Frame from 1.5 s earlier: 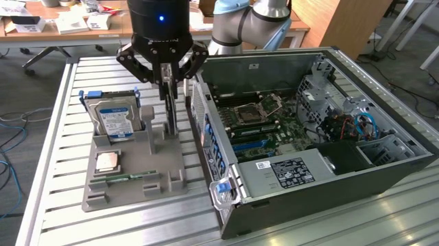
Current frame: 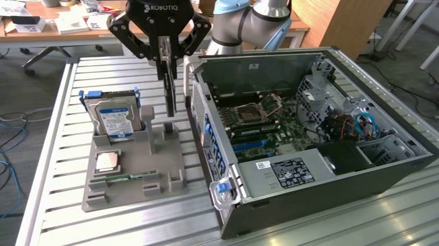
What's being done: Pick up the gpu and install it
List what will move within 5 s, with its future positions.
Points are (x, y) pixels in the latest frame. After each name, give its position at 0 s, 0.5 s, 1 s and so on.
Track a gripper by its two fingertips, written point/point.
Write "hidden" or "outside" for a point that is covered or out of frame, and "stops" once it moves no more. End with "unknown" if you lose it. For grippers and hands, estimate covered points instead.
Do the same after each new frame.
graphics card: (168, 79) (170, 79) (171, 79) (183, 78) (195, 77) (210, 75) (221, 74) (233, 73) (245, 73) (255, 72) (264, 71)
gripper: (173, 76)/(162, 77) (173, 75)/(162, 76) (175, 75)/(165, 76) (185, 74)/(175, 75) (198, 73)/(188, 74) (211, 72)/(201, 73) (223, 71)/(214, 71) (235, 70)/(226, 70) (247, 68)/(238, 69) (257, 68)/(249, 68) (268, 67)/(260, 67)

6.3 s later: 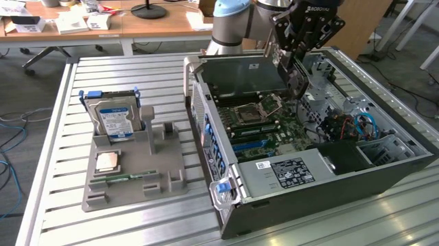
graphics card: (289, 69) (301, 68) (310, 66) (319, 66) (319, 67) stops
gripper: (295, 64)/(287, 64) (304, 63)/(297, 64) (314, 62)/(306, 63) (323, 61)/(316, 62) (328, 61)/(321, 61) (327, 63)/(320, 64) (326, 67)/(319, 67) stops

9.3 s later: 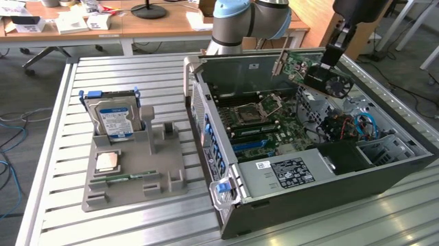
graphics card: (313, 73) (312, 74) (311, 75) (311, 76) (310, 77) (309, 78) (309, 79) (308, 80) (308, 81) (307, 81) (304, 82)
gripper: (321, 71)/(320, 75) (321, 71)/(320, 75) (320, 72)/(320, 76) (320, 72)/(320, 77) (319, 72)/(320, 77) (318, 73)/(320, 78) (318, 73)/(320, 78) (317, 74)/(320, 79) (317, 75)/(320, 79) (316, 75)/(320, 80) (312, 76)/(315, 81)

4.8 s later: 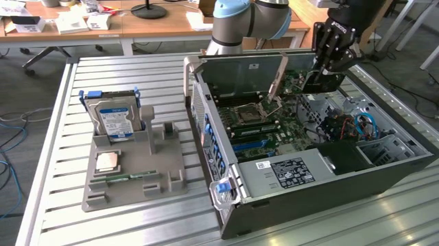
graphics card: (306, 81) (300, 83) (295, 85) (293, 86) (290, 88) (287, 91) (284, 94) (281, 97) (279, 99) (277, 102) (275, 105)
gripper: (314, 75)/(318, 80) (308, 77)/(311, 82) (301, 78)/(305, 83) (300, 78)/(304, 83) (299, 80)/(302, 85) (296, 84)/(299, 89) (292, 87)/(295, 92) (288, 90)/(291, 96) (287, 92)/(290, 98) (285, 94)/(289, 100) (282, 97)/(285, 103)

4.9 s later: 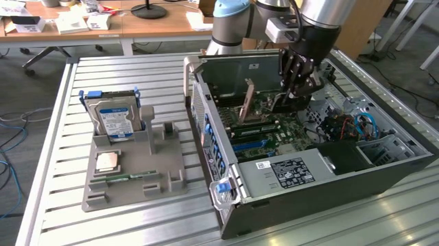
graphics card: (275, 105) (273, 106) (272, 108) (270, 110) (269, 111) (268, 112) (266, 114) (265, 115) (265, 117) stops
gripper: (283, 97)/(286, 102) (281, 98)/(285, 104) (278, 101)/(281, 106) (277, 102)/(280, 107) (276, 104)/(279, 109) (275, 105)/(278, 110) (274, 107)/(277, 112) (274, 107)/(276, 112) (272, 109)/(275, 114) stops

